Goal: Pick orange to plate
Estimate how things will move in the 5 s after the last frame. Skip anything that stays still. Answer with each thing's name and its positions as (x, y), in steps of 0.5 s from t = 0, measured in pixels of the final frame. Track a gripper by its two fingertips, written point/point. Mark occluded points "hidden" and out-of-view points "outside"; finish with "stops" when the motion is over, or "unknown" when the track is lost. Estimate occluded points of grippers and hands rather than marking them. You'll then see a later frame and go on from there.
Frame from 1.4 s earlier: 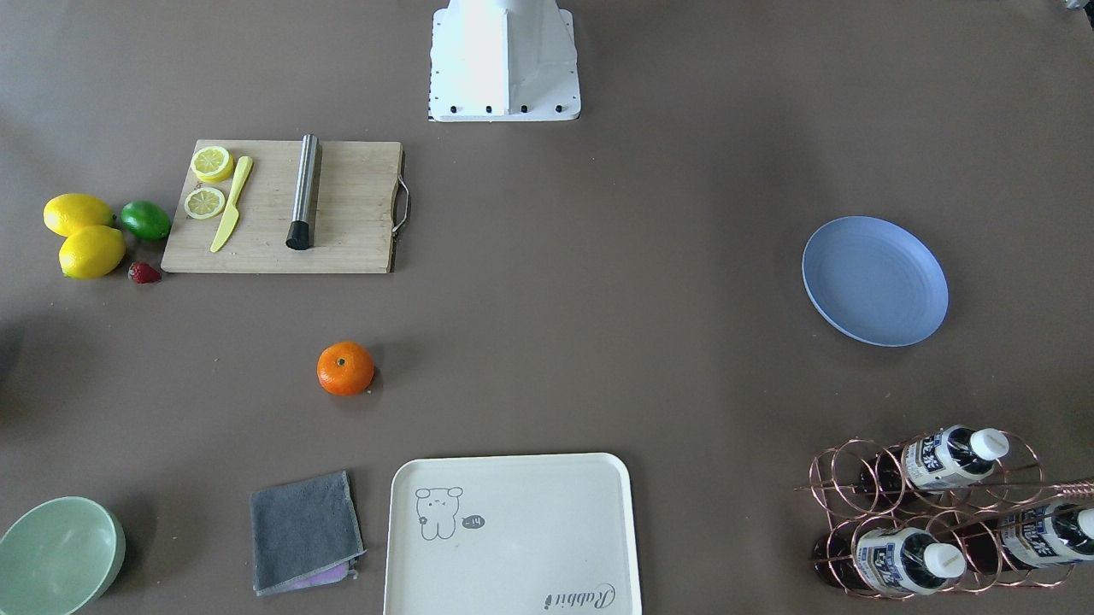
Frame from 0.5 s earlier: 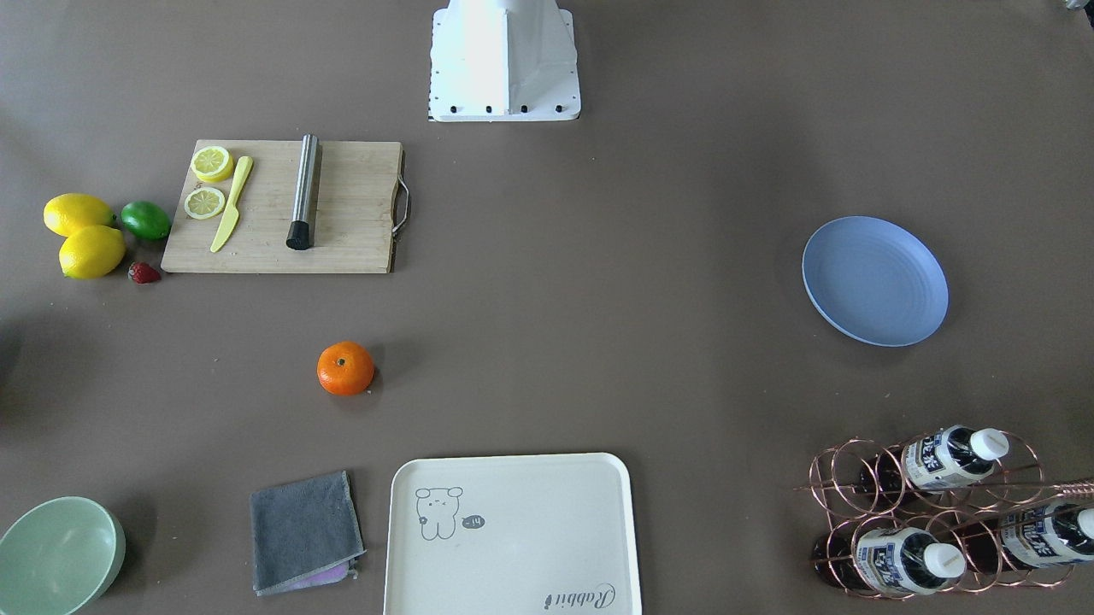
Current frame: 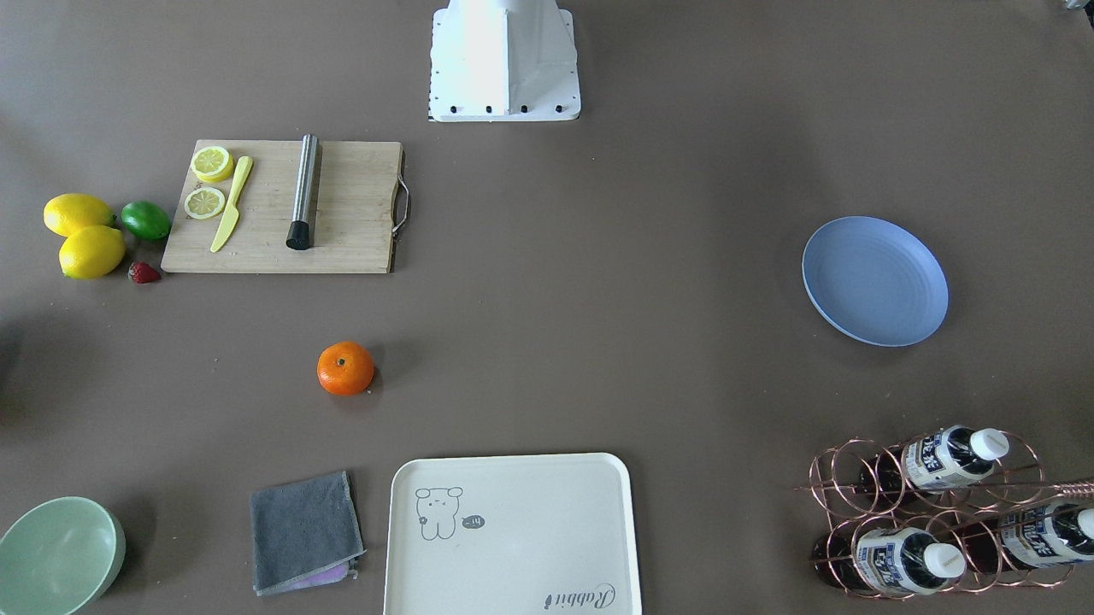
blue plate: (875, 280) (875, 280) (875, 280) (875, 280) (875, 280) (875, 280) (875, 280) (871, 282) (865, 284) (854, 285) (731, 277)
robot's left gripper: outside outside outside outside outside outside/(1043, 241) (1006, 275)/(954, 271) (965, 282)/(917, 276) (945, 282)/(920, 279) (920, 283)/(918, 283) (808, 268)/(805, 268)
robot's right gripper: outside outside outside outside outside outside outside outside outside outside (65, 257)/outside

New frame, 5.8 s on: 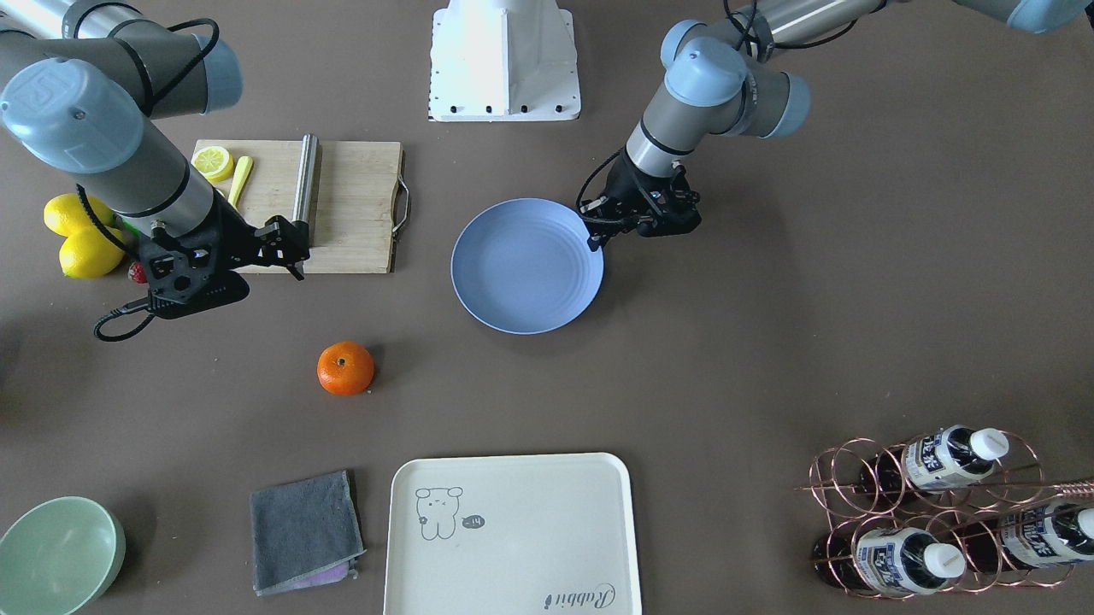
blue plate: (527, 265) (517, 261) (507, 258) stops
orange: (345, 369) (345, 369) (345, 369) (348, 367) (354, 365) (370, 354) (465, 289) (491, 267) (497, 258) (503, 249) (503, 249)
robot's left gripper: (596, 249)/(594, 249) (566, 239)/(564, 239) (575, 237)/(561, 239) (595, 231)/(546, 236) (594, 231)/(546, 236) (606, 237)/(556, 242) (702, 257)/(648, 258) (757, 276)/(703, 278) (769, 280)/(715, 283) (810, 283)/(753, 286) (999, 275)/(926, 270)
robot's right gripper: (297, 276)/(227, 295) (339, 296)/(271, 314) (357, 333)/(291, 346) (376, 364)/(311, 375) (375, 370)/(314, 380) (397, 356)/(346, 364) (491, 291)/(442, 297) (535, 252)/(489, 256) (530, 253)/(486, 257) (515, 248)/(454, 253) (314, 283)/(240, 296)

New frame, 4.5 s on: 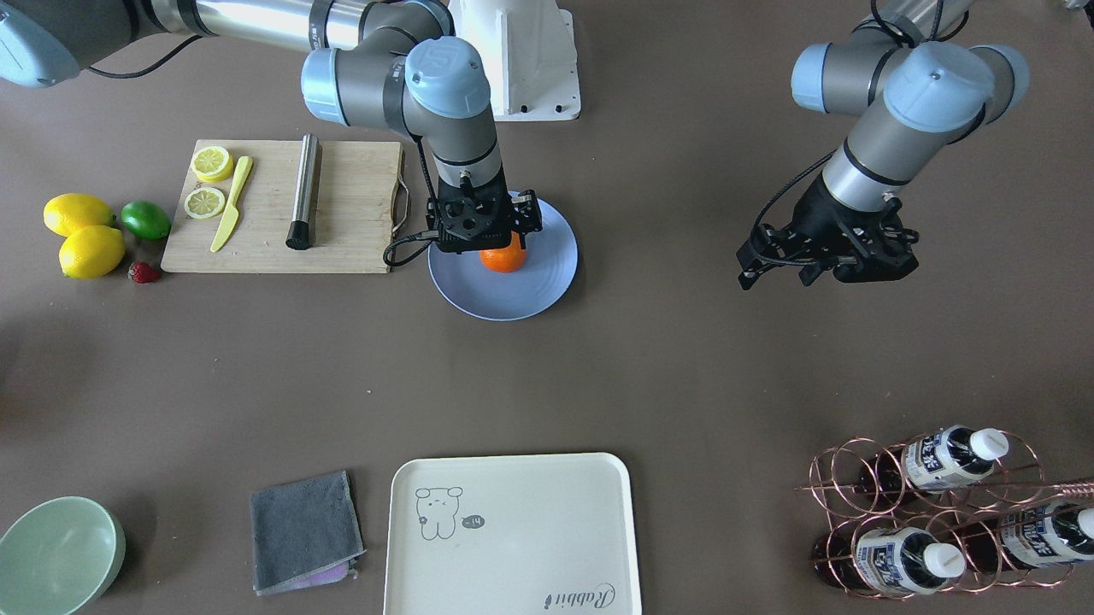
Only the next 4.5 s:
robot's left gripper: (804, 283)/(747, 286) (987, 277)/(915, 272) outside/(1092, 226) outside outside outside stops
robot's right gripper: (519, 248)/(459, 253) (329, 281)/(256, 293) (31, 286)/outside outside outside outside outside stops

